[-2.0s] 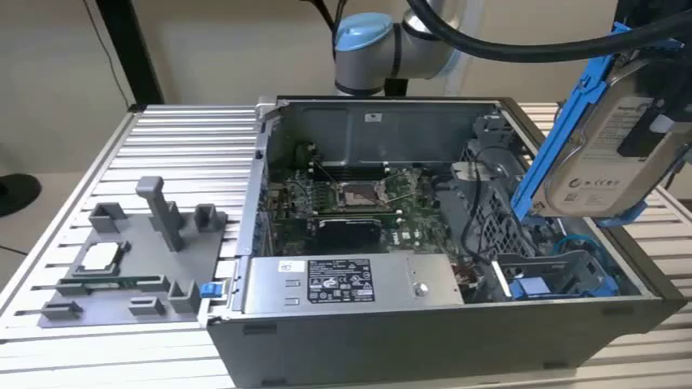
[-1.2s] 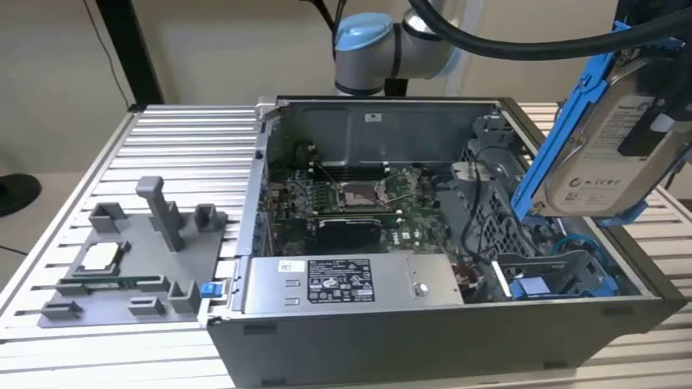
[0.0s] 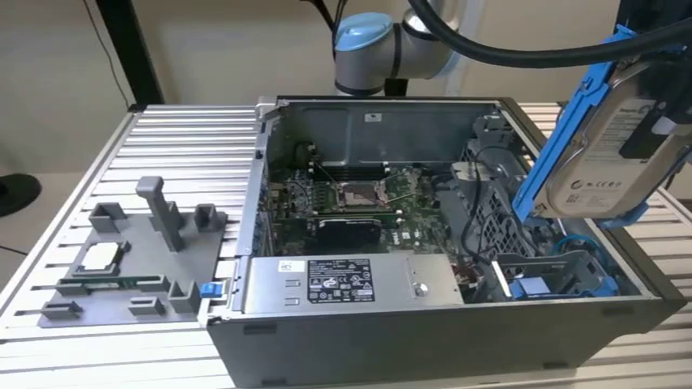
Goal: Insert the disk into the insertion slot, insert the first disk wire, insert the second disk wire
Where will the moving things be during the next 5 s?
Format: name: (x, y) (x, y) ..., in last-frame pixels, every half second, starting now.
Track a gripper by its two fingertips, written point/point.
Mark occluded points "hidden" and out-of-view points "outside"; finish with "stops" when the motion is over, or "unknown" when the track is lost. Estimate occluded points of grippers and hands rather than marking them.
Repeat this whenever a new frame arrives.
hard disk in blue caddy: (605, 138) (606, 141) (606, 144) (606, 146) (605, 149) (605, 152) (604, 154) (603, 157) (601, 159) (600, 162) (599, 165)
gripper: (620, 144)/(620, 144) (620, 147)/(620, 147) (619, 149)/(619, 149) (619, 151)/(619, 151) (618, 153)/(618, 153) (616, 156)/(616, 156) (615, 158)/(615, 158) (613, 161)/(613, 161) (612, 163)/(612, 163) (610, 165)/(610, 165) (608, 168)/(608, 168)

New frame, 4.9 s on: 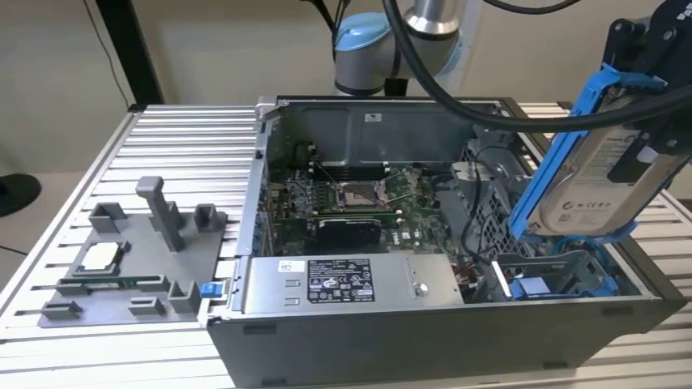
hard disk in blue caddy: (599, 164) (598, 166) (597, 169) (596, 171) (595, 173) (594, 175) (594, 177) (594, 180) (594, 185) (592, 191) (590, 197)
gripper: (609, 168)/(609, 168) (607, 170)/(607, 170) (606, 173)/(606, 173) (605, 175)/(605, 175) (604, 178)/(604, 178) (603, 180)/(603, 180) (603, 182)/(603, 182) (602, 185)/(602, 185) (603, 190)/(603, 190) (603, 193)/(603, 193) (603, 200)/(603, 200)

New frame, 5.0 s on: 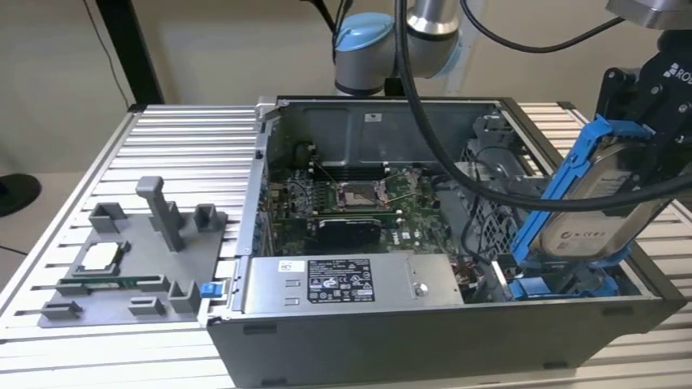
hard disk in blue caddy: (590, 197) (586, 201) (583, 204) (581, 205) (580, 205) (575, 208) (570, 211) (566, 213) (566, 214) (562, 217) (558, 223)
gripper: (603, 200)/(603, 200) (600, 207)/(600, 207) (598, 210)/(598, 210) (598, 210)/(598, 210) (594, 211)/(594, 211) (589, 212)/(589, 212) (587, 215)/(587, 215) (584, 217)/(584, 217) (583, 218)/(583, 218) (582, 220)/(582, 220) (577, 225)/(577, 225)

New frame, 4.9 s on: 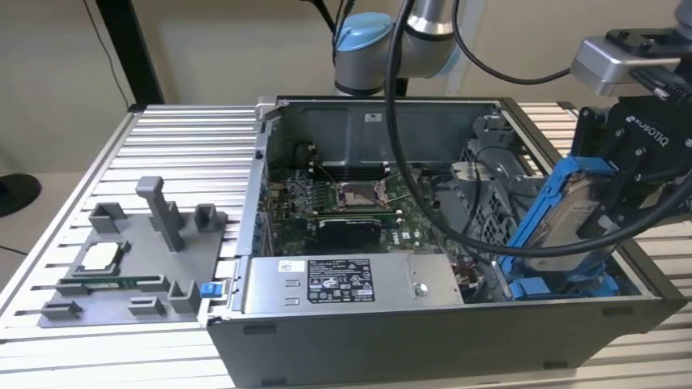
hard disk in blue caddy: (559, 219) (553, 236) (547, 254) (541, 271) (535, 289) stops
gripper: (578, 224)/(578, 224) (573, 230)/(573, 230) (571, 234)/(571, 234) (571, 234)/(571, 234) (557, 195)/(602, 261) (560, 190)/(607, 256) (568, 177)/(619, 243) (569, 174)/(619, 239) (568, 172)/(617, 237) (565, 170)/(613, 235) (561, 170)/(606, 235)

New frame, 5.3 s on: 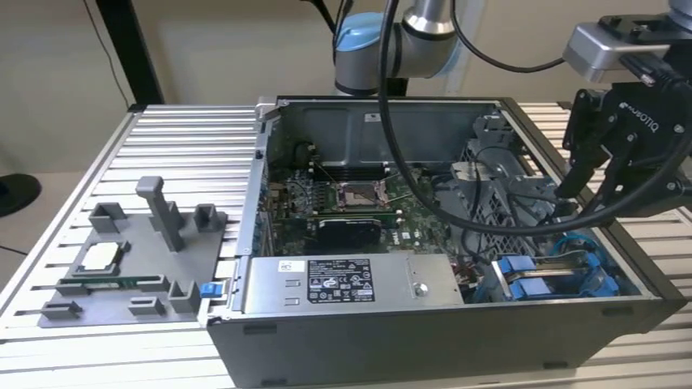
gripper: (558, 171)/(602, 235) (555, 172)/(601, 236) (553, 172)/(601, 236) (551, 168)/(596, 233) (549, 164)/(592, 229) (549, 165)/(593, 230) (548, 167)/(594, 232) (562, 206)/(562, 206) stops

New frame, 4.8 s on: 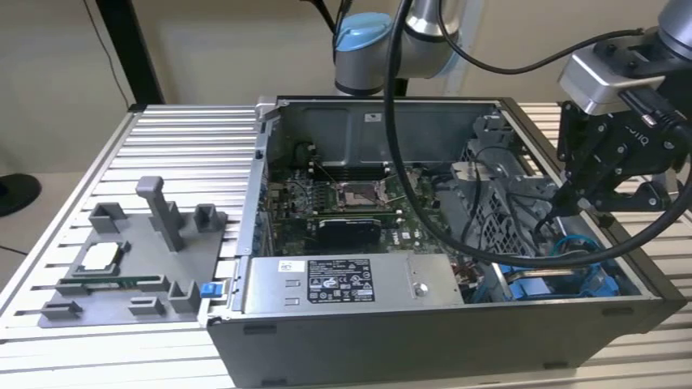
gripper: (562, 206)/(562, 206) (563, 207)/(563, 207) (566, 211)/(566, 211) (567, 218)/(567, 218) (566, 224)/(566, 224) (568, 228)/(568, 228) (569, 230)/(569, 230) (572, 233)/(572, 233) (573, 237)/(573, 237) (573, 240)/(573, 240) (573, 244)/(573, 244)

